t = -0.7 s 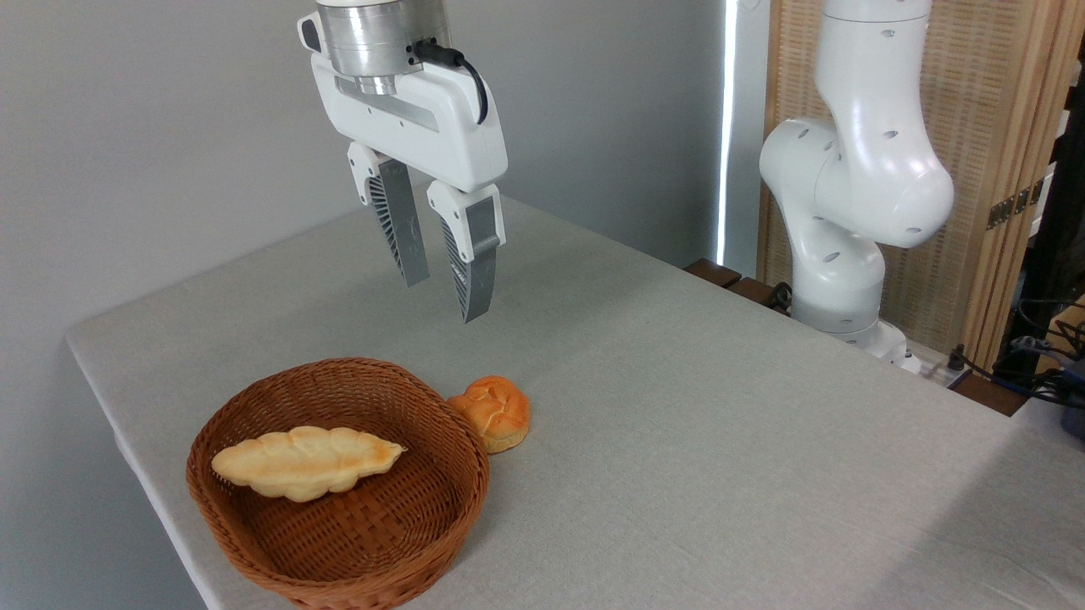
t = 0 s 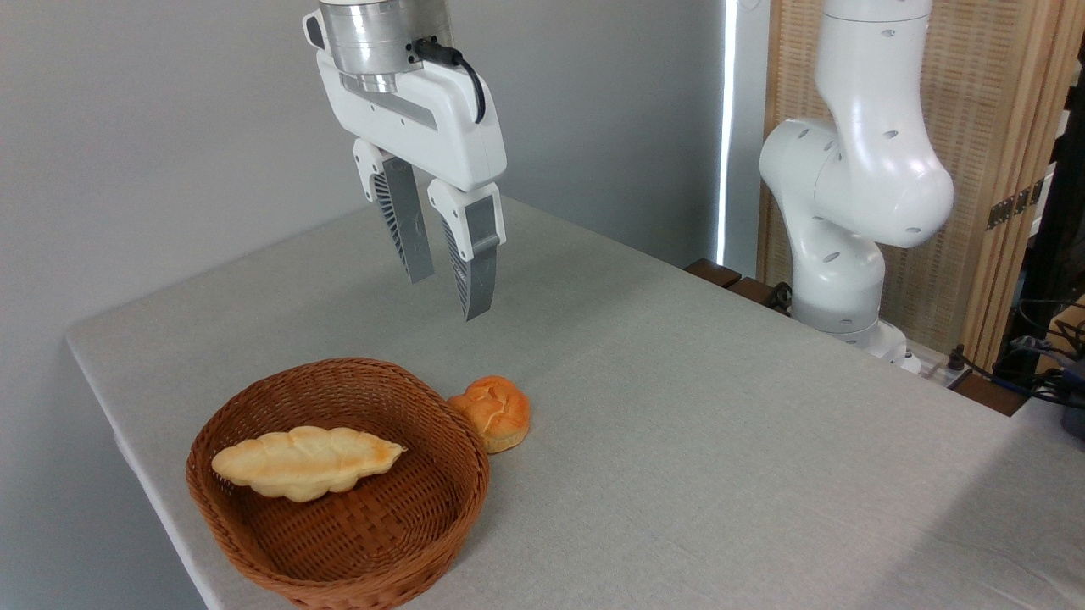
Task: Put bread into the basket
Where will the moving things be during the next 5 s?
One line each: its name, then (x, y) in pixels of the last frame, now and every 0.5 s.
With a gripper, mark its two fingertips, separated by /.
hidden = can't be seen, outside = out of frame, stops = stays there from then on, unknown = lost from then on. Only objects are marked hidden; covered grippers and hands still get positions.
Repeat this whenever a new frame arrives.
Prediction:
round orange bread roll: (490, 413) (490, 413) (490, 413) (489, 413) (487, 413) (484, 411) (483, 410) (484, 409) (484, 408) (481, 380) (435, 342)
white gripper with gray fingers: (422, 280)/(476, 317) (441, 311)/(495, 350) (459, 343)/(513, 383) (466, 363)/(517, 403) (470, 381)/(517, 419) (471, 391)/(516, 427) (473, 395)/(513, 428) (476, 397)/(510, 424) (478, 398)/(506, 420) (476, 370)/(499, 389) (432, 329)/(458, 351)

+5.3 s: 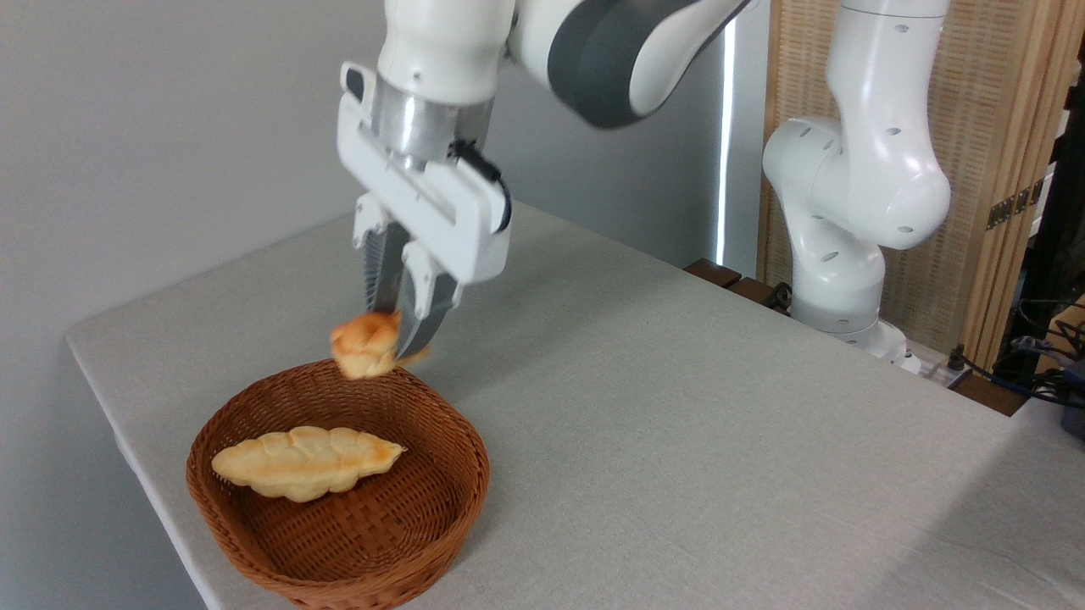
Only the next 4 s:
round orange bread roll: (376, 346) (348, 425) (359, 481) (363, 503) stops
white gripper with gray fingers: (376, 332)/(405, 358) (337, 398)/(372, 431) (324, 417)/(370, 463) (326, 404)/(381, 455) (387, 319)/(446, 364) (411, 307)/(470, 346) stops

